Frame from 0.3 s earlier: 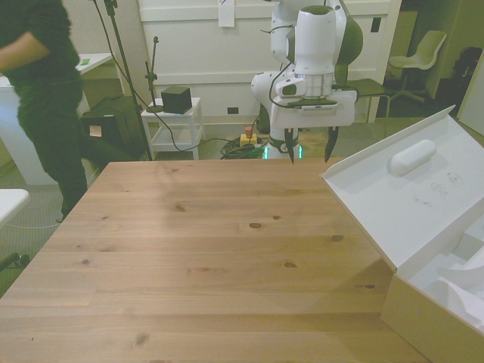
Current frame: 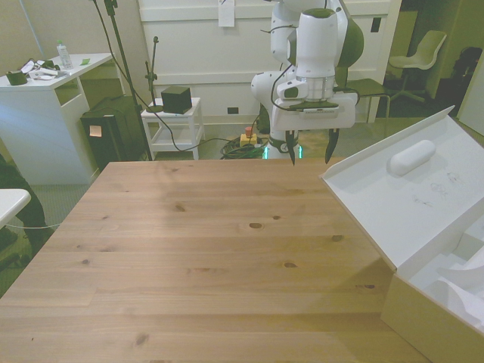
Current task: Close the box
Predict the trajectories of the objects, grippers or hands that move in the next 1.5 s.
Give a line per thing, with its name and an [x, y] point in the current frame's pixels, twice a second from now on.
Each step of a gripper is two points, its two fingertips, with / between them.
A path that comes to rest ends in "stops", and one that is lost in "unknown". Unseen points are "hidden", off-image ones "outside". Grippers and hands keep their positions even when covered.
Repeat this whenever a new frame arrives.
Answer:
cardboard box with white interior: [420, 228] [420, 228] [431, 234] [437, 237]
robot gripper: [293, 166]/[327, 163] [325, 157]/[359, 155] [376, 160]/[416, 155] [406, 163]/[451, 154]

